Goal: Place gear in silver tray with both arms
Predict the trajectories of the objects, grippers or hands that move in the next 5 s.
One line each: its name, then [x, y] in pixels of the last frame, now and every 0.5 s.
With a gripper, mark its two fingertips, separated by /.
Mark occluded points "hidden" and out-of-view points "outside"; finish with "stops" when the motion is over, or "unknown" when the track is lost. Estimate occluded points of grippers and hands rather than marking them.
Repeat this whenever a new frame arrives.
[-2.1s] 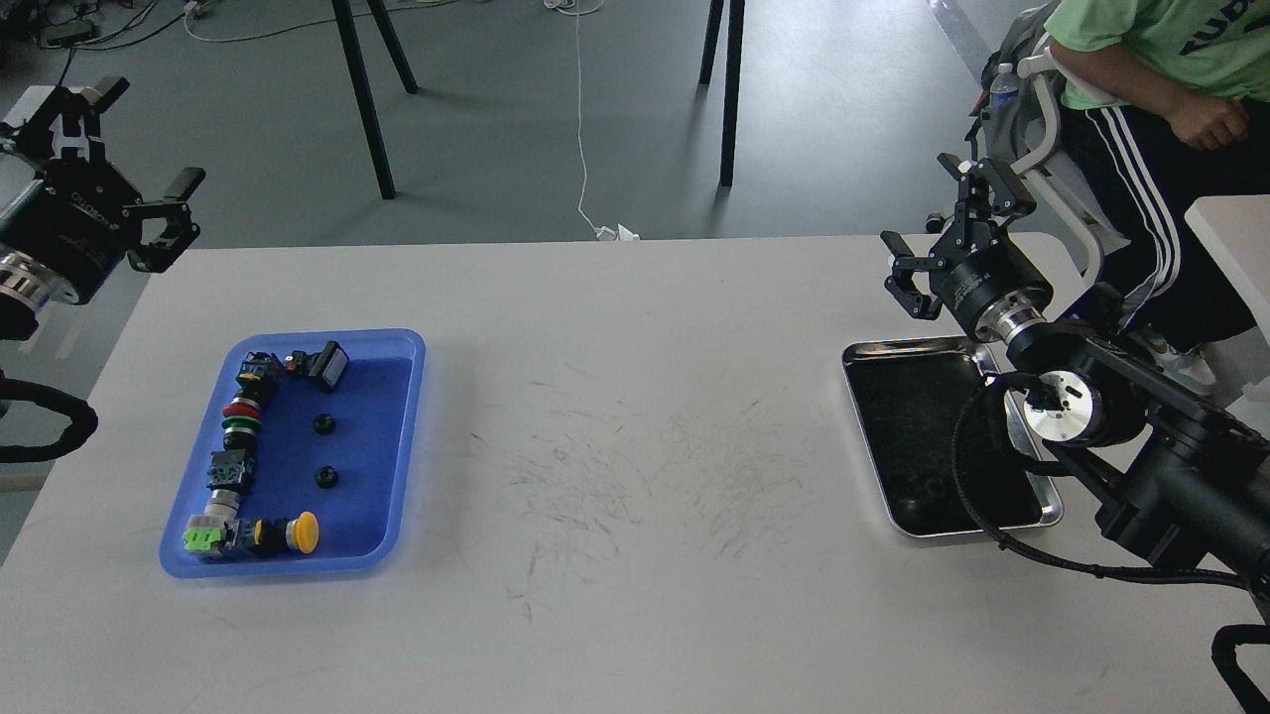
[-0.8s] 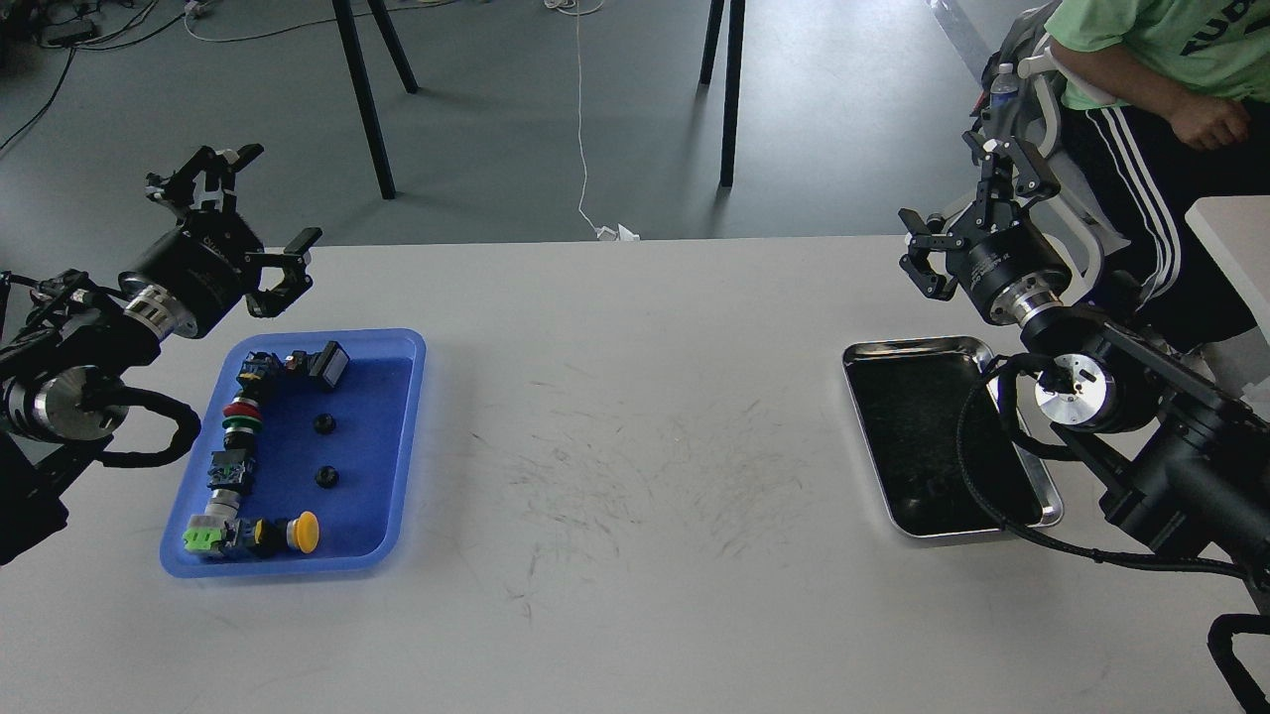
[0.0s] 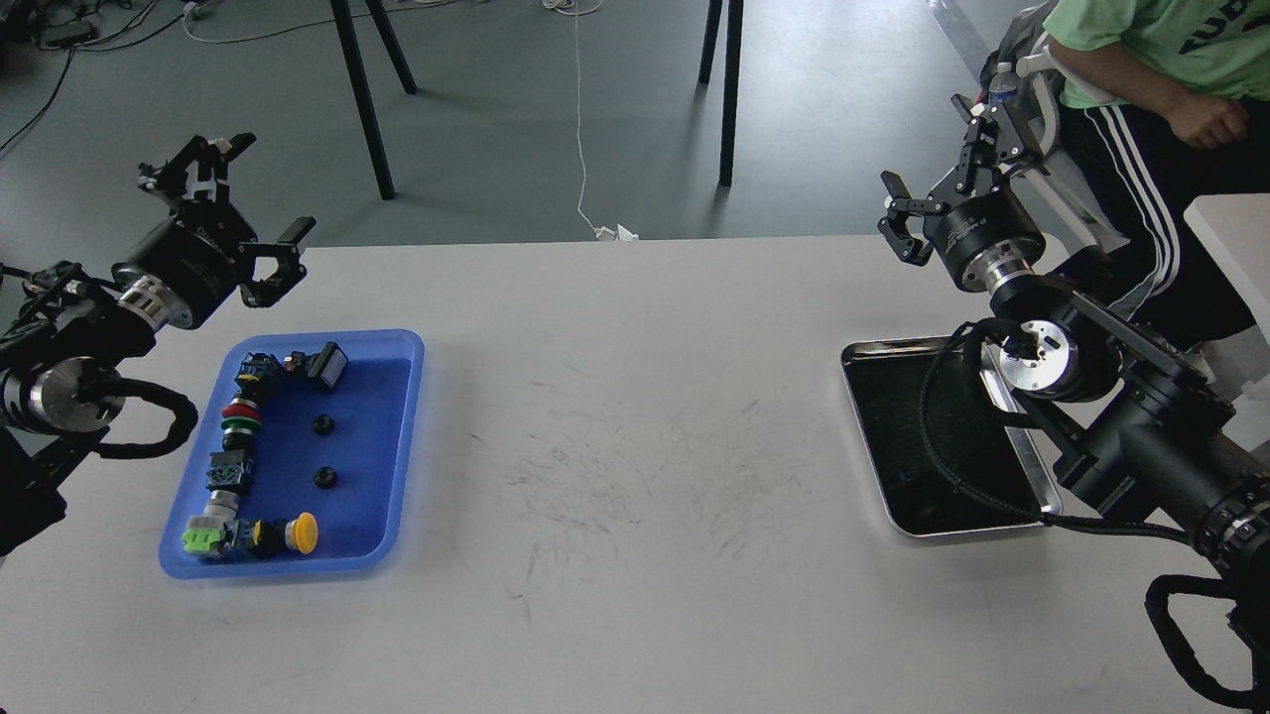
robot's left gripper: [247, 142]/[305, 218] [233, 143]/[291, 219] [230, 148]/[287, 225] [204, 153]/[257, 232] [163, 140]/[219, 222] [147, 153]/[201, 235] [234, 189]/[252, 270] [212, 140]/[225, 221] [118, 78]/[191, 169] [42, 129]/[144, 206] [186, 208]/[222, 295]
robot's right gripper: [958, 102]/[892, 171] [944, 103]/[880, 173] [942, 105]/[878, 174] [939, 112]/[876, 181] [933, 120]/[872, 189] [933, 128]/[872, 196] [936, 132]/[876, 200] [932, 136]/[872, 203] [929, 151]/[870, 217] stops

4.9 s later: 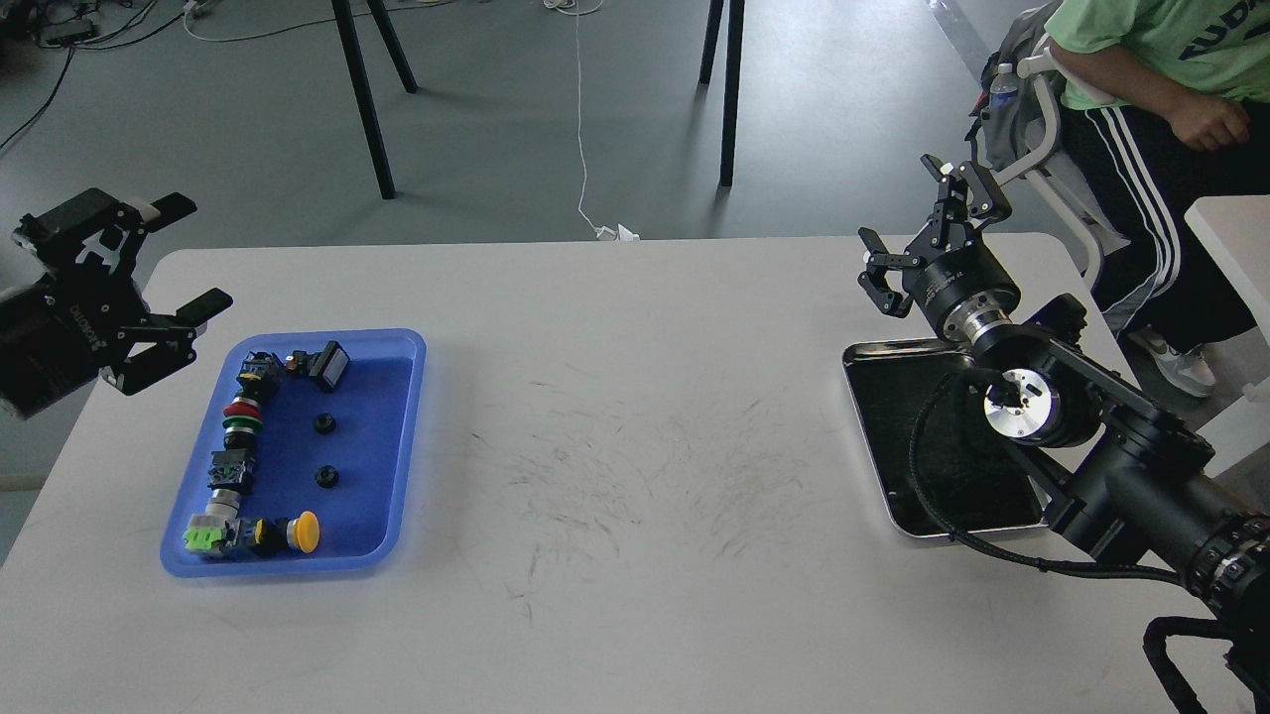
robot's left gripper: [173, 191]/[219, 279] [210, 263]/[212, 333] [265, 323]/[237, 372] [286, 331]/[237, 355] [272, 318]/[217, 331] [320, 374]/[263, 362] [389, 400]/[337, 378] [353, 426]/[304, 405] [353, 428]/[310, 409] [347, 425]/[315, 411] [334, 428]/[311, 418]

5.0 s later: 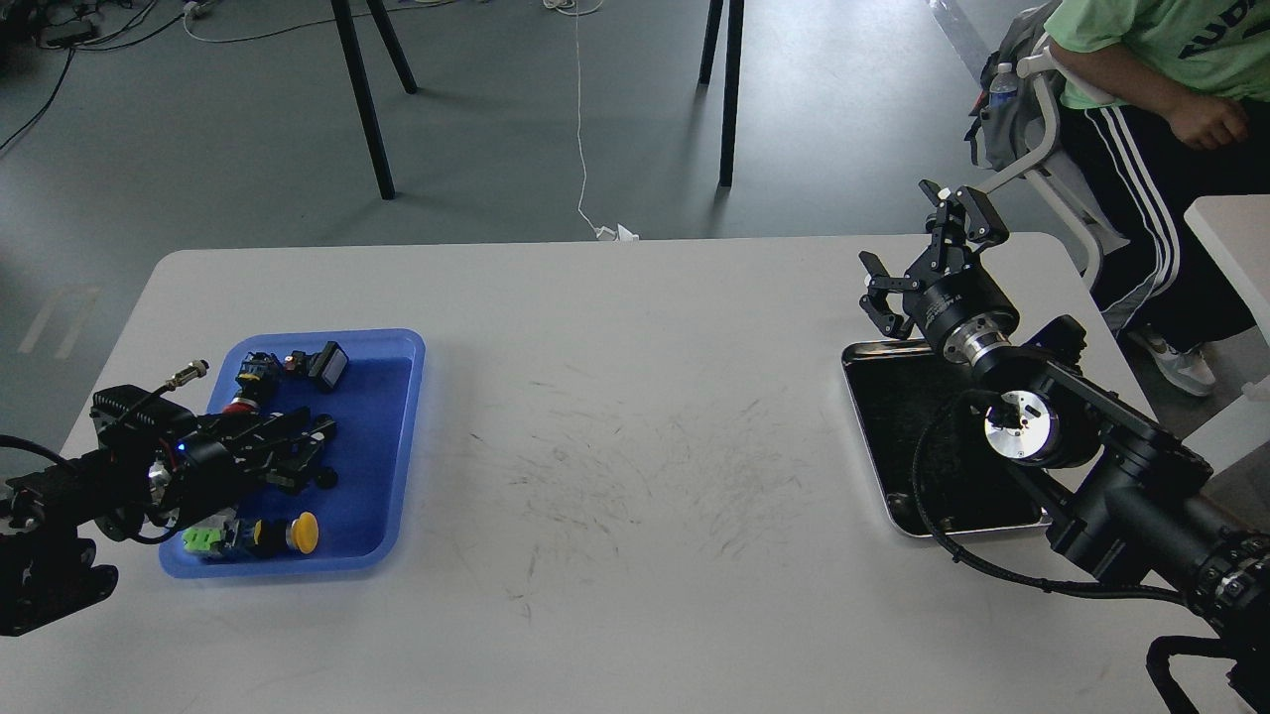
small black gear: [323, 422] [323, 422] [323, 422] [308, 413] [451, 386] [596, 359] [737, 443] [718, 458] [713, 470] stops
robot's left gripper: [333, 428]/[310, 418] [340, 420]/[320, 412] [333, 421]/[324, 417] [312, 412]/[305, 409] [346, 324]/[338, 322] [601, 340]/[595, 336] [769, 453]/[763, 447] [715, 452]/[707, 445] [736, 474]/[710, 452] [776, 428]/[730, 406] [568, 195]/[528, 217]
robot's right gripper: [926, 186]/[869, 251] [926, 195]/[870, 259] [925, 196]/[869, 260] [926, 197]/[870, 261] [916, 197]/[863, 261] [921, 188]/[868, 254] [931, 139]/[876, 209] [938, 135]/[882, 205] [937, 138]/[882, 208] [931, 148]/[878, 217] [894, 162]/[851, 235]

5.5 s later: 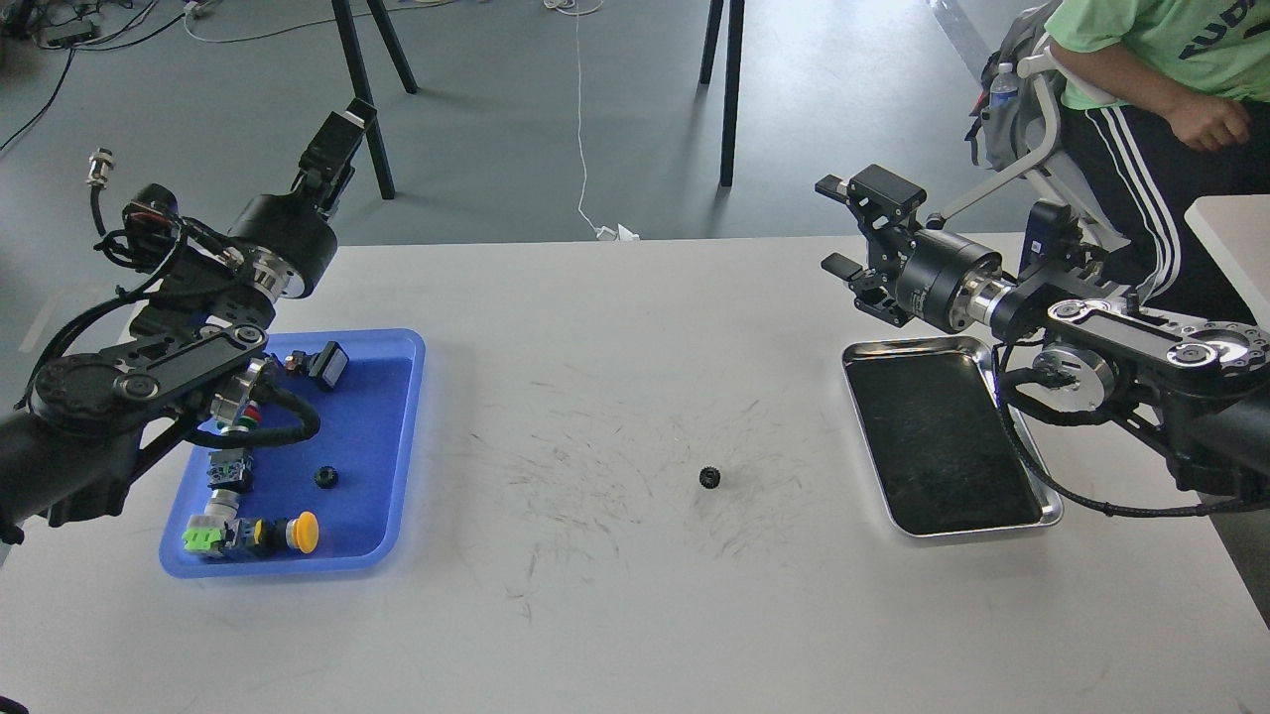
robot's left gripper: [360, 106]/[345, 163] [254, 122]/[264, 191] [230, 126]/[245, 196] [239, 147]/[265, 218] [233, 147]/[279, 219] [226, 140]/[275, 213] [224, 144]/[272, 216] [216, 142]/[265, 215] [208, 140]/[257, 213] [205, 143]/[255, 216] [195, 149]/[245, 222]
robot's right gripper: [824, 186]/[828, 257] [756, 240]/[798, 283] [732, 404]/[784, 376] [715, 471]/[752, 418] [721, 486]/[748, 429] [704, 502]/[726, 446] [714, 497]/[732, 451] [717, 491]/[736, 446] [709, 491]/[729, 445] [709, 497]/[728, 452] [714, 495]/[730, 458]

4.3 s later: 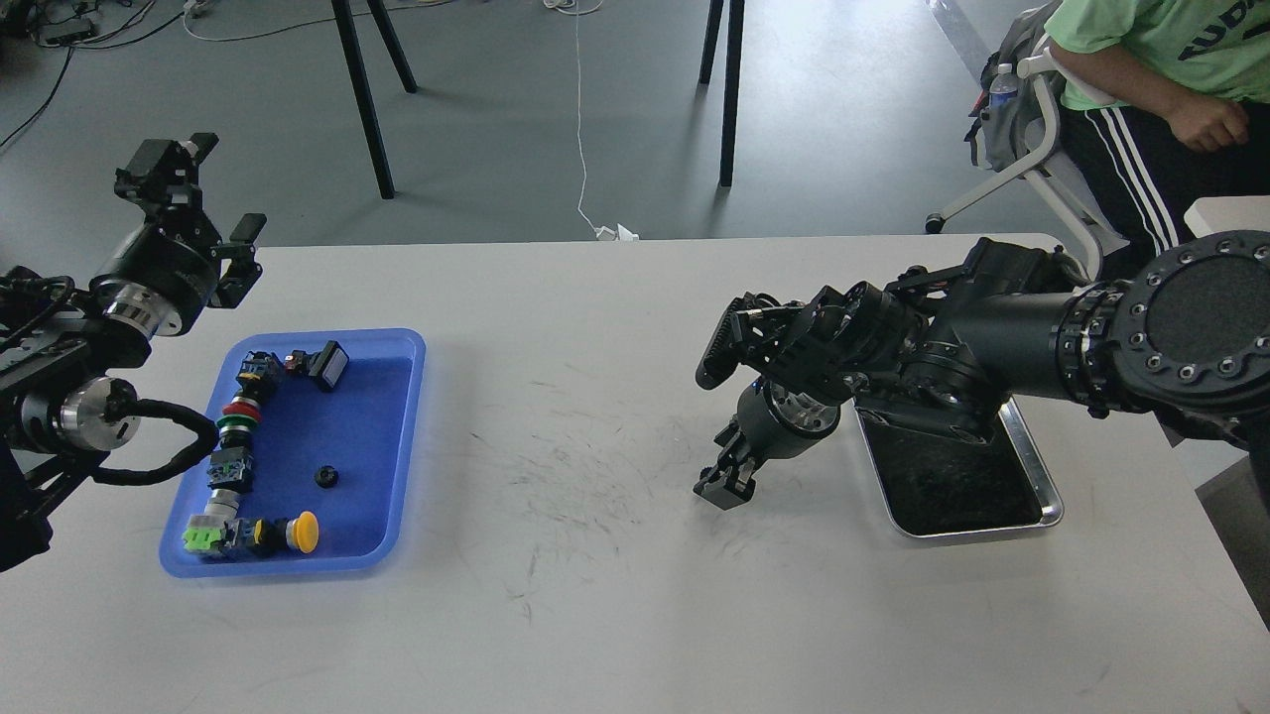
small black gear: [708, 476] [708, 476] [712, 468] [715, 460] [716, 445] [758, 395] [880, 384] [935, 389] [928, 392] [925, 406] [927, 411]
robot's left gripper: [205, 140]/[254, 213] [196, 146]/[247, 219] [188, 148]/[240, 221] [184, 151]/[236, 224] [186, 151]/[237, 224] [204, 157]/[254, 229] [224, 162]/[273, 234] [231, 164]/[279, 235] [228, 164]/[277, 235] [214, 158]/[266, 230] [217, 160]/[271, 233]
robot's right gripper: [708, 495]/[727, 450] [713, 496]/[730, 456] [718, 485]/[730, 458] [726, 472]/[733, 455] [731, 464]/[732, 460] [730, 405]/[731, 404] [904, 366]/[904, 365] [945, 397]/[948, 394] [932, 404]/[961, 370] [909, 391]/[940, 357] [768, 256]/[816, 252]

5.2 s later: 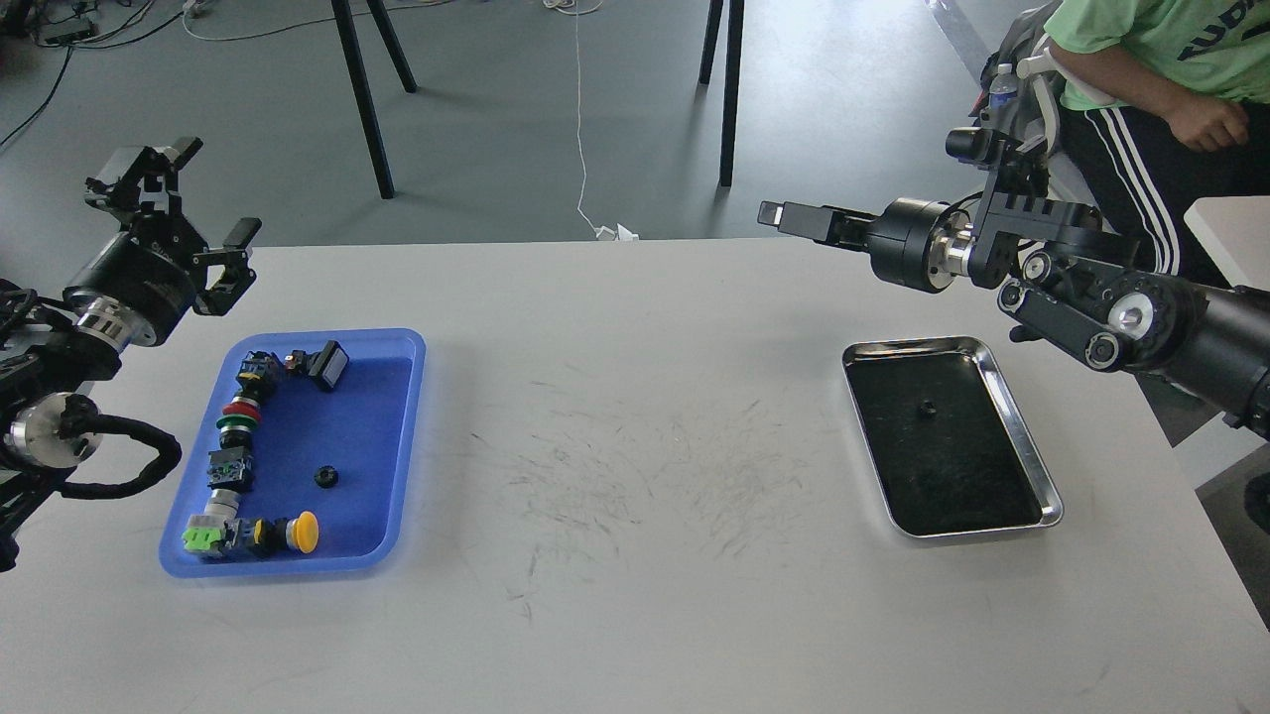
robot's left gripper: [184, 143]/[245, 217] [106, 155]/[191, 219] [319, 231]/[320, 293] [393, 373]/[349, 385] [336, 416]/[281, 407] [341, 457]/[290, 431] [328, 467]/[278, 442] [348, 463]/[303, 439] [345, 484]/[305, 463] [352, 477]/[320, 460] [348, 474]/[323, 462]
robot's right gripper: [765, 214]/[811, 224] [771, 83]/[799, 128] [797, 67]/[810, 127] [823, 83]/[826, 146] [827, 91]/[830, 154] [825, 93]/[828, 156] [825, 96]/[829, 158] [824, 99]/[829, 161] [823, 107]/[828, 168] stops

